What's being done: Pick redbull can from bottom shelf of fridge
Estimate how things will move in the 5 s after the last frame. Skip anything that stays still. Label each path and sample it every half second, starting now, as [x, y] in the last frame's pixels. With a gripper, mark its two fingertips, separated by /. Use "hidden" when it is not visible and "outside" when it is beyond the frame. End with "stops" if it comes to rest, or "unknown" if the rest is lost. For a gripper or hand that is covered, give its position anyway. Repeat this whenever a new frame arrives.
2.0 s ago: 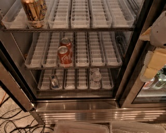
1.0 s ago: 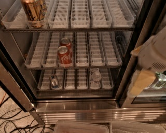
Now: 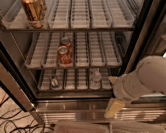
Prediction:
robot gripper: [109, 77]/[106, 116] [108, 79]/[104, 117] [100, 86]/[93, 122] [91, 92]/[82, 127] [85, 93]/[75, 127] [80, 94]/[67, 127] [76, 89]/[61, 119] [74, 89]/[57, 116] [71, 89]/[53, 113] [71, 89]/[52, 112] [70, 89]/[51, 111]

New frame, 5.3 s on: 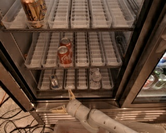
robot gripper: [69, 89]/[50, 110] [71, 88]/[50, 108] [70, 88]/[50, 106] [70, 88]/[51, 103] [69, 89]/[53, 101] [68, 88]/[53, 99] [67, 88]/[53, 98] [64, 84]/[51, 95] [61, 80]/[49, 91] [59, 78]/[47, 89] [58, 78]/[49, 85]

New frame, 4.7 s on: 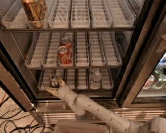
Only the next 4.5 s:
redbull can: [54, 81] [54, 82] [54, 82] [54, 81] [54, 79] [55, 84] [56, 90] [57, 93] [57, 90] [58, 88]
robot gripper: [58, 78]/[46, 89] [58, 78]/[49, 85] [58, 78]/[49, 85] [58, 77]/[49, 84] [57, 74]/[49, 83] [58, 80]/[50, 89] [59, 86]/[51, 96] [59, 87]/[52, 98] [60, 84]/[52, 95] [61, 82]/[52, 93]

